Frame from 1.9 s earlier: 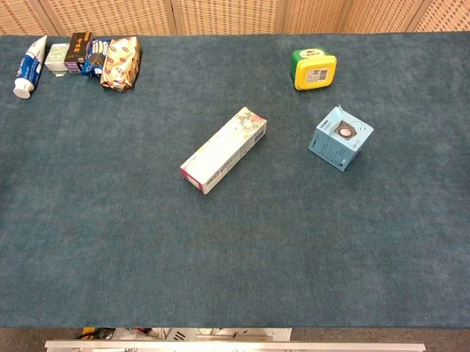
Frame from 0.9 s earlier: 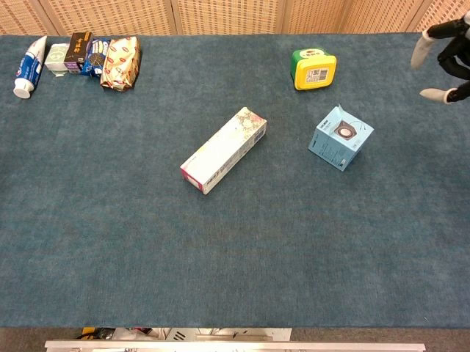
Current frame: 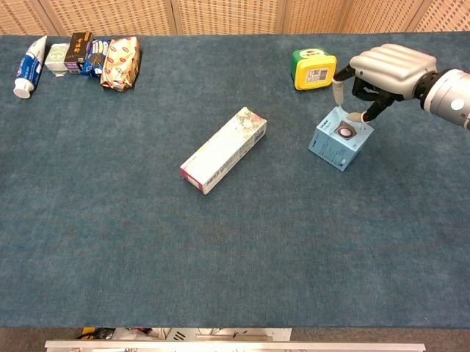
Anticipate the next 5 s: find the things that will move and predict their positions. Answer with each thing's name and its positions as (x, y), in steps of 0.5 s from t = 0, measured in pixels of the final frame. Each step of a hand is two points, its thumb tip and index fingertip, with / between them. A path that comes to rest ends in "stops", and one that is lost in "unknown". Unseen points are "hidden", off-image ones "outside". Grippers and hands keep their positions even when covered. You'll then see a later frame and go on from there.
light blue sticky label: (336, 119) (336, 119) (337, 120) (338, 121) (339, 121) (317, 104) (267, 120) (239, 124) (223, 128) (220, 132) (224, 137)
right robot hand: (348, 117)/(339, 103) (347, 118)/(339, 107) (344, 125)/(336, 114) (343, 124)/(340, 117) (342, 123)/(342, 118) (320, 109)/(321, 103) (269, 123)/(269, 118) (243, 128)/(243, 123) (227, 133)/(228, 128) (224, 137)/(225, 131) (227, 141)/(225, 132)

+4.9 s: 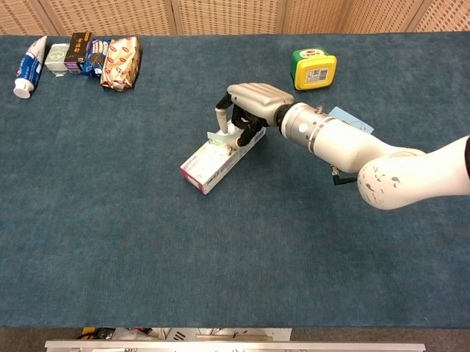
right robot hand: (226, 142)/(225, 133) (228, 141)/(226, 131) (228, 144)/(226, 134) (226, 151)/(226, 142) (228, 153)/(225, 143) (233, 149)/(229, 136) (234, 141)/(230, 129) (252, 117)/(249, 102) (334, 86)/(332, 73) (407, 65)/(405, 54) (433, 43)/(424, 40)
left robot hand: outside outside outside outside outside outside outside outside outside (51, 127)/(93, 91) (90, 133)/(133, 107)

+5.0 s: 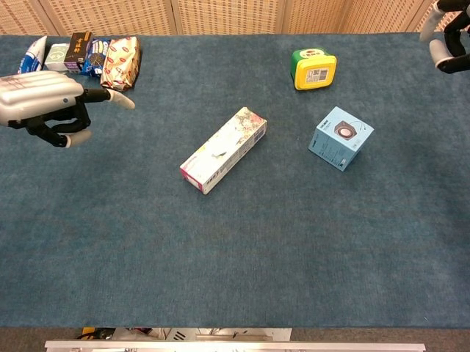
right robot hand: (433, 43)/(424, 40) (442, 36)/(425, 39) (452, 33)/(430, 40) (463, 36)/(440, 41) (468, 37)/(445, 42) (469, 39)/(448, 43) (469, 40)/(452, 43) (469, 42)/(455, 44) (469, 43)/(456, 45) stops
left robot hand: (90, 133)/(133, 107) (139, 138)/(183, 115) (178, 144)/(222, 126) (195, 151)/(238, 136) (195, 152)/(236, 138) (194, 149)/(233, 136) (194, 148)/(233, 134) (195, 150)/(235, 136) (197, 152)/(237, 139) (197, 151)/(237, 138) (195, 148)/(234, 135)

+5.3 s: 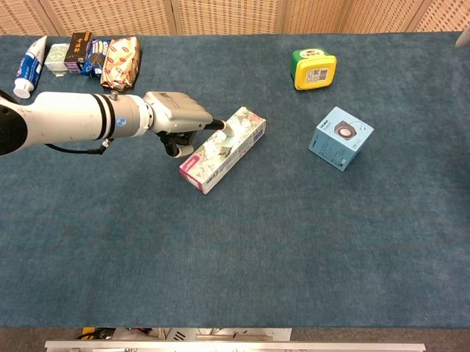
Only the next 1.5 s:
left robot hand: (192, 149)/(231, 136) (197, 150)/(235, 136) (194, 137)/(232, 120) (137, 98)/(171, 62)

